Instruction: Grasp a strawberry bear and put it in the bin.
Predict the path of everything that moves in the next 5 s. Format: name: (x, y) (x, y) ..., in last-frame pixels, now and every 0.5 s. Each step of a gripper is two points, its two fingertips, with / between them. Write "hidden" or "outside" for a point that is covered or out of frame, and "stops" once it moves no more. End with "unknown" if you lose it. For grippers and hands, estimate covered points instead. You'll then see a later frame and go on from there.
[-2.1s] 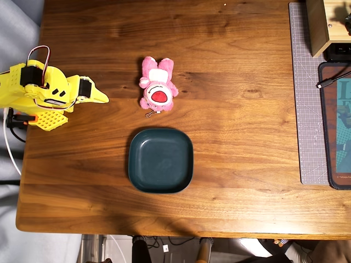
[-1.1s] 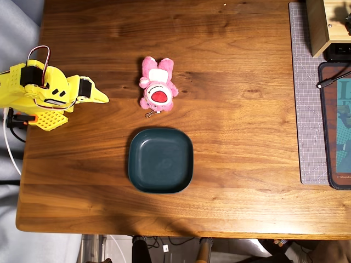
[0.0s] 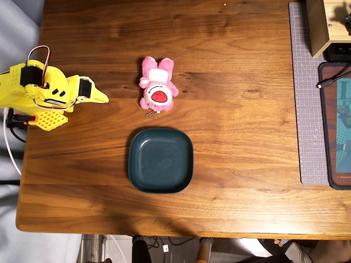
pink plush strawberry bear: (159, 84) (159, 84) (159, 84) (159, 84) (159, 84) (159, 84) (159, 84) (159, 84) (156, 84) (146, 81) (135, 78)
yellow robot gripper: (109, 100)/(106, 102) (109, 100)/(106, 102) (110, 91)/(108, 94) (145, 96)/(127, 98) (161, 68)/(126, 83) (168, 79)/(132, 89) (175, 83)/(138, 90) (174, 79)/(138, 87) (174, 84)/(140, 89) (159, 81)/(133, 86) (145, 78)/(127, 82)

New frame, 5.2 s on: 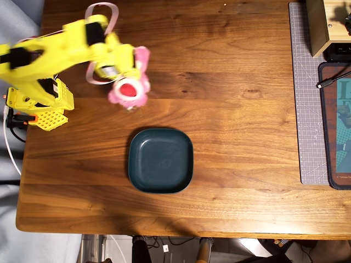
pink plush strawberry bear: (131, 77) (136, 117) (148, 130) (151, 140) (153, 150) (157, 156) (160, 161) stops
yellow robot gripper: (139, 77)/(124, 81) (142, 122)/(130, 119) (154, 135)/(140, 132) (159, 145)/(145, 141) (162, 156)/(148, 150) (154, 153)/(140, 150) (134, 141)/(123, 140) (90, 104)/(87, 105) (104, 100)/(101, 101) (108, 100)/(105, 101) (108, 100)/(105, 101)

